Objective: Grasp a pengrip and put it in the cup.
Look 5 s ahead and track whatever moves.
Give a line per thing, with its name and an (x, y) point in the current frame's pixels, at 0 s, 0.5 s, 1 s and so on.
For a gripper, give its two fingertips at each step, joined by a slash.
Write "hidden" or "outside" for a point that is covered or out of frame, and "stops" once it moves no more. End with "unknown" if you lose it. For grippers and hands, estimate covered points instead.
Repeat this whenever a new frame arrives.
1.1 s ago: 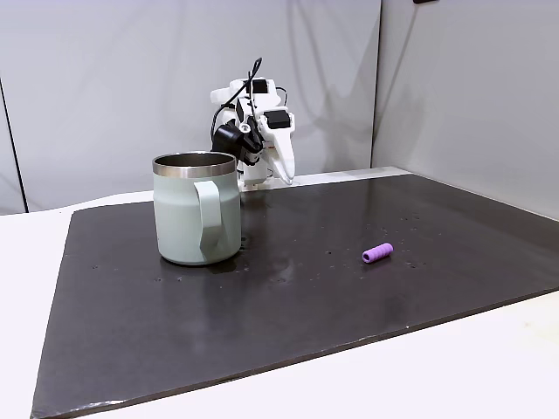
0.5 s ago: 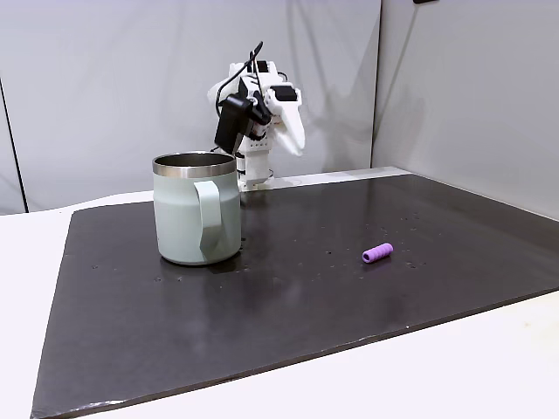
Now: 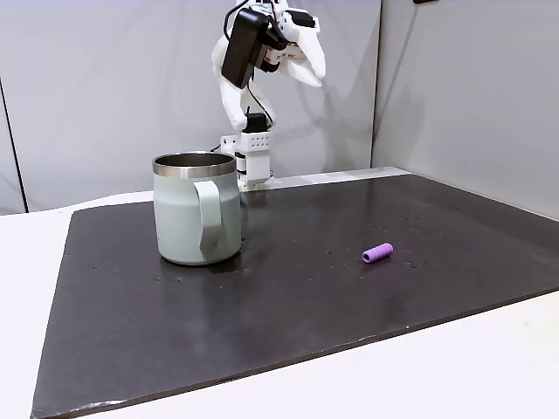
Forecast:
purple pen grip: (377, 253) (377, 253) (377, 253) (377, 253) (375, 252) (374, 251) (369, 208) (300, 117) (194, 87) (176, 121) (184, 159)
white robot gripper: (319, 86)/(322, 79) (347, 100)/(353, 94) (361, 157)/(378, 150) (367, 194)/(388, 188) (366, 222)/(383, 222) (365, 251)/(379, 255) (363, 209)/(373, 211) (297, 117)/(302, 116) (195, 86)/(192, 85) (179, 121)/(176, 121) (184, 146)/(182, 150)

